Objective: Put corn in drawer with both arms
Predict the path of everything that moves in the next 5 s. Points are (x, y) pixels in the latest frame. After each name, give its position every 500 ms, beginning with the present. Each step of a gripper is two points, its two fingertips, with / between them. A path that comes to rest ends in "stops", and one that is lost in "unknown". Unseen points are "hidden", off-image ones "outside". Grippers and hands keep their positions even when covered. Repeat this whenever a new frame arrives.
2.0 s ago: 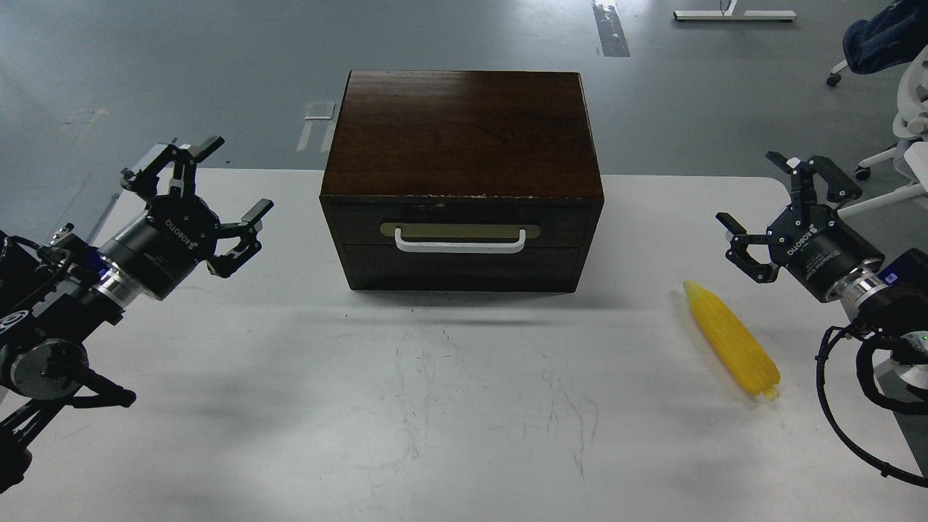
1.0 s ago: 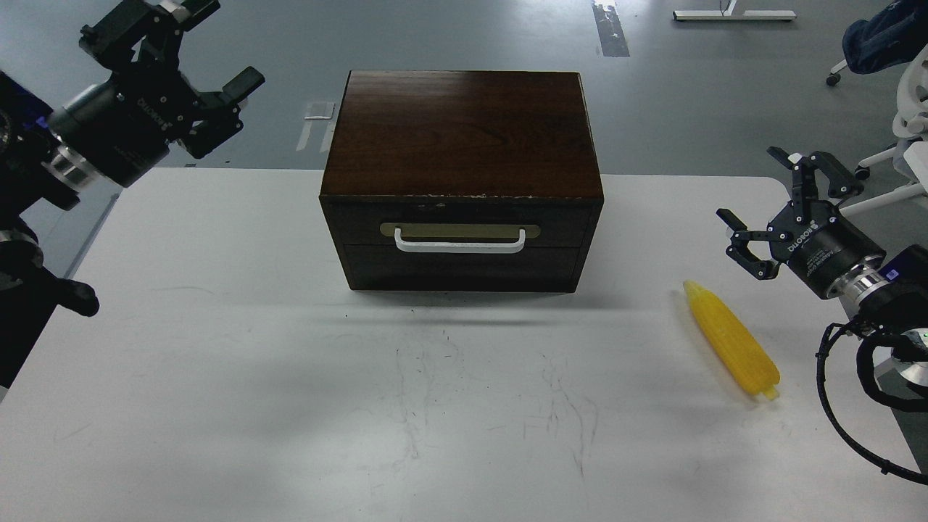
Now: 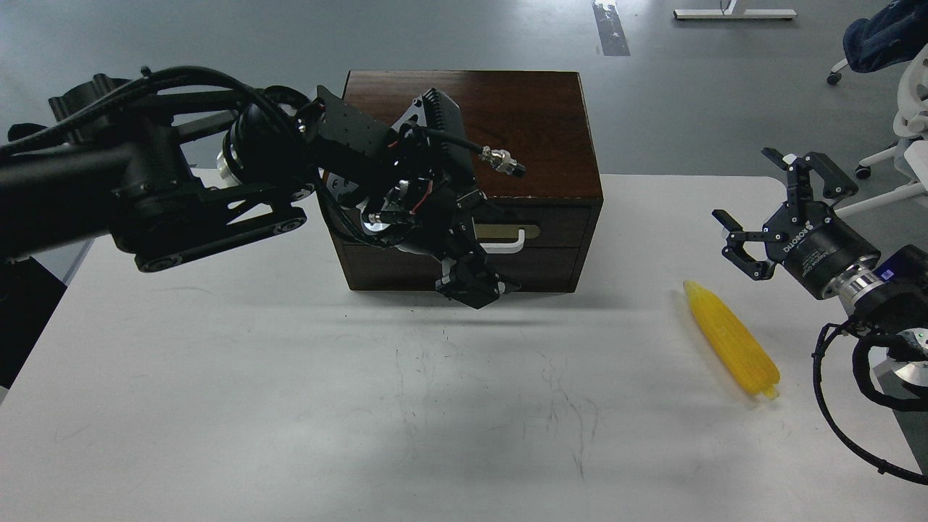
dark wooden drawer with white handle: (460, 225) (460, 225) (460, 225) (460, 225) (460, 225) (460, 226) (459, 243) (457, 264) stops
robot's left gripper: (516, 289)/(502, 222) (498, 290)/(491, 224) (483, 297)/(479, 232) (480, 296)/(475, 232) (480, 300)/(474, 237) (476, 314)/(472, 250) (497, 357)/(502, 289) (480, 385)/(490, 314) (478, 364)/(489, 292) (520, 339)/(510, 261) (473, 6)/(467, 73)
robot's right gripper: (770, 152)/(722, 208) (771, 154)/(723, 210) (773, 154)/(725, 210) (774, 154)/(726, 210) (774, 155)/(726, 211) (775, 155)/(726, 211) (775, 157)/(726, 212) (774, 158)/(726, 213) (780, 156)/(732, 212) (793, 160)/(744, 216) (798, 166)/(749, 222)

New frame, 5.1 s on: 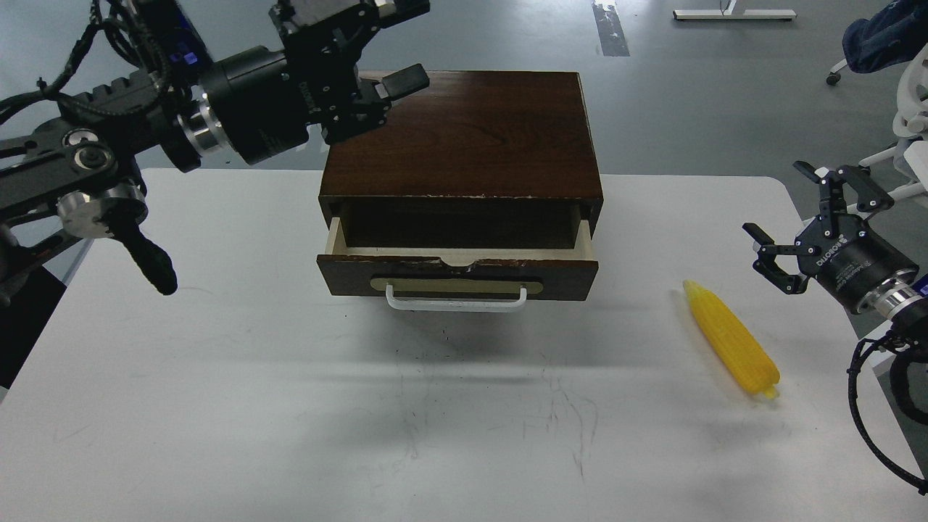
yellow corn cob: (732, 341) (732, 341) (732, 341) (732, 341) (732, 341) (728, 330) (711, 230) (624, 134) (520, 158) (478, 193) (458, 216)
robot's left gripper: outside/(425, 60) (248, 32)/(289, 103) (255, 53)/(297, 120) (255, 55)/(297, 122) (263, 59)/(304, 126) (264, 61)/(304, 128) (260, 55)/(302, 122) (256, 52)/(299, 120) (252, 47)/(296, 115) (244, 42)/(289, 111) (243, 43)/(289, 112)
robot's right gripper: (801, 166)/(752, 222) (825, 178)/(784, 237) (822, 259)/(844, 299) (735, 323)/(773, 333) (722, 336)/(747, 340) (734, 348)/(736, 349) (725, 235)/(728, 236) (638, 139)/(641, 138) (542, 161)/(544, 157) (495, 198)/(496, 195) (489, 230)/(492, 203)

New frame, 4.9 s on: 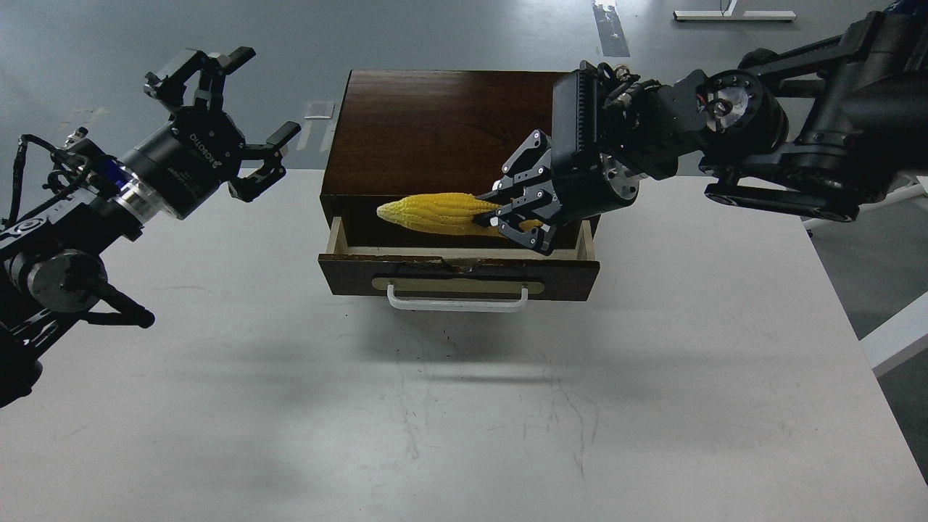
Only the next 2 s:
yellow corn cob: (457, 215) (470, 225) (494, 232) (493, 246) (496, 251)
robot's right gripper: (488, 226)/(490, 203) (492, 242)/(496, 201) (478, 206)/(493, 148) (522, 32)/(564, 35) (720, 25)/(696, 89)

